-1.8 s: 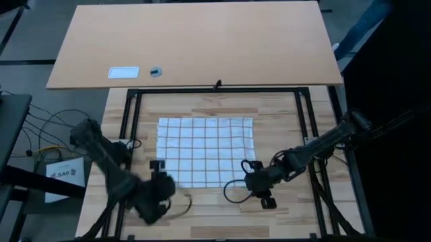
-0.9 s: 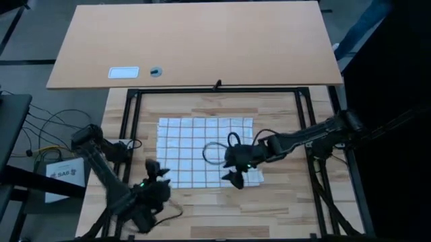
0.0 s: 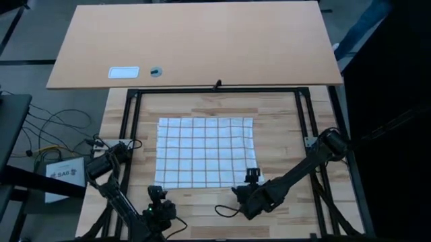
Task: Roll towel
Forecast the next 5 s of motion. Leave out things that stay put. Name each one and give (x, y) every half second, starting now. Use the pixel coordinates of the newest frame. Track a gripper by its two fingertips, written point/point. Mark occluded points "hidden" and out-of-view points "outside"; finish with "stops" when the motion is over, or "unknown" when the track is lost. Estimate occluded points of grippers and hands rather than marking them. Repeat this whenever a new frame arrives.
white checkered towel: (206, 153) (206, 153) (206, 153) (206, 153) (206, 153) (206, 153) (206, 153) (206, 155) (206, 167) (206, 182) (205, 187)
robot's left gripper: (167, 192)/(169, 200) (167, 187)/(168, 195) (168, 187)/(170, 194) (165, 183)/(166, 190) (165, 180)/(166, 187) (165, 178)/(166, 184) (166, 179)/(166, 181) (165, 183)/(165, 183) (163, 199)/(163, 199) (160, 215)/(160, 215) (157, 223)/(157, 223)
robot's right gripper: (245, 193)/(245, 181) (249, 191)/(250, 180) (249, 189)/(251, 178) (249, 189)/(250, 178) (249, 188)/(249, 177) (248, 185)/(248, 174) (248, 183)/(249, 177) (250, 185)/(250, 185) (252, 199)/(252, 199) (258, 215)/(258, 215) (260, 218)/(260, 218)

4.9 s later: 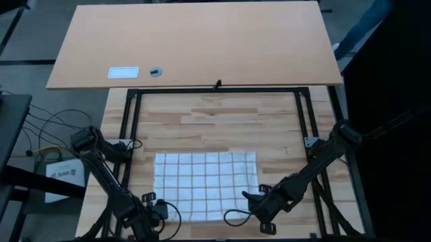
robot's left gripper: (157, 222)/(157, 222) (156, 226)/(156, 226) (157, 216)/(157, 216) (157, 203)/(157, 203) (156, 202)/(156, 202) (157, 199)/(157, 199) (157, 197)/(157, 200) (156, 190)/(156, 194) (158, 185)/(159, 190) (156, 190)/(157, 195) (155, 190)/(157, 194)
robot's right gripper: (259, 217)/(259, 217) (258, 220)/(258, 220) (256, 217)/(256, 217) (253, 207)/(253, 207) (249, 197)/(249, 197) (248, 197)/(248, 197) (249, 196)/(249, 196) (249, 196)/(249, 196) (249, 196)/(249, 196) (250, 192)/(250, 192) (248, 189)/(248, 189)

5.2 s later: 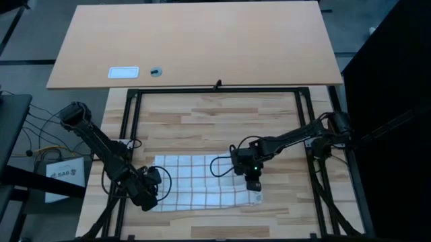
robot's left gripper: (156, 191)/(157, 195) (156, 191)/(157, 195) (162, 190)/(162, 194) (162, 191)/(162, 193) (162, 191)/(162, 192) (163, 185)/(164, 191) (164, 188)/(164, 195) (165, 193)/(165, 194) (164, 194)/(164, 194) (163, 194)/(163, 194) (160, 187)/(160, 187)
robot's right gripper: (248, 187)/(248, 187) (251, 188)/(251, 184) (247, 193)/(246, 186) (248, 197)/(247, 189) (247, 196)/(247, 189) (247, 196)/(247, 189) (247, 196)/(247, 189) (247, 195)/(246, 188) (235, 172)/(237, 165) (243, 170)/(245, 163) (245, 170)/(246, 163)

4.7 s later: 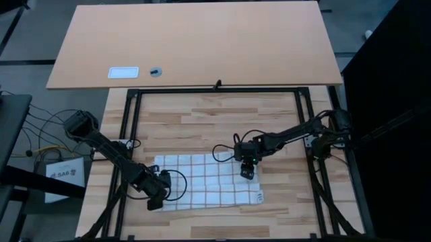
robot's left gripper: (162, 192)/(162, 192) (158, 184)/(158, 184) (158, 182)/(158, 182) (158, 182)/(158, 186) (157, 187)/(156, 194) (162, 194)/(162, 200) (166, 193)/(166, 199) (168, 193)/(168, 198) (165, 196)/(165, 202) stops
robot's right gripper: (243, 170)/(245, 163) (245, 170)/(246, 164) (245, 171)/(247, 164) (245, 171)/(246, 164) (252, 188)/(250, 180) (250, 212)/(249, 199) (243, 202)/(243, 190) (243, 207)/(243, 195) stops

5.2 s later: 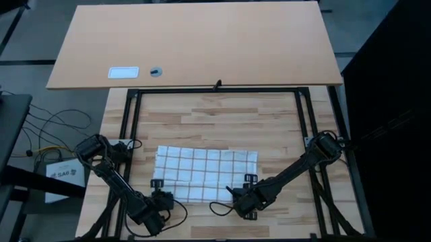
white checkered towel: (205, 176) (207, 180) (208, 196) (210, 204) (212, 200) (214, 198) (213, 198) (214, 198) (216, 199) stops
robot's left gripper: (166, 197)/(166, 198) (165, 198)/(165, 198) (162, 221)/(162, 221) (161, 226)/(161, 226) (165, 213)/(165, 213) (164, 203)/(164, 203) (161, 202)/(161, 202) (162, 201)/(162, 201) (166, 196)/(166, 196) (172, 189)/(172, 189) (173, 188)/(173, 188)
robot's right gripper: (245, 202)/(245, 194) (246, 205)/(246, 205) (250, 222)/(250, 222) (254, 233)/(254, 233) (253, 231)/(253, 231) (251, 230)/(251, 230) (245, 231)/(245, 231) (245, 234)/(245, 234) (244, 237)/(244, 237) (246, 235)/(246, 235) (244, 234)/(244, 231)

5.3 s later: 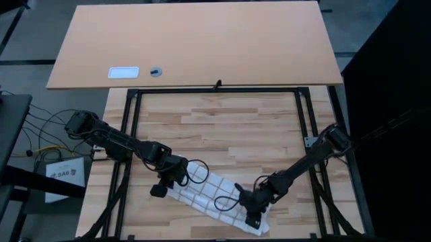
robot's right gripper: (249, 222)/(250, 217) (242, 219)/(243, 214) (242, 222)/(243, 217) (262, 235)/(263, 230) (243, 229)/(245, 223) (242, 233)/(244, 228) (248, 238)/(250, 233) outside (244, 238)/(246, 232) (251, 239)/(252, 234) outside/(266, 238)

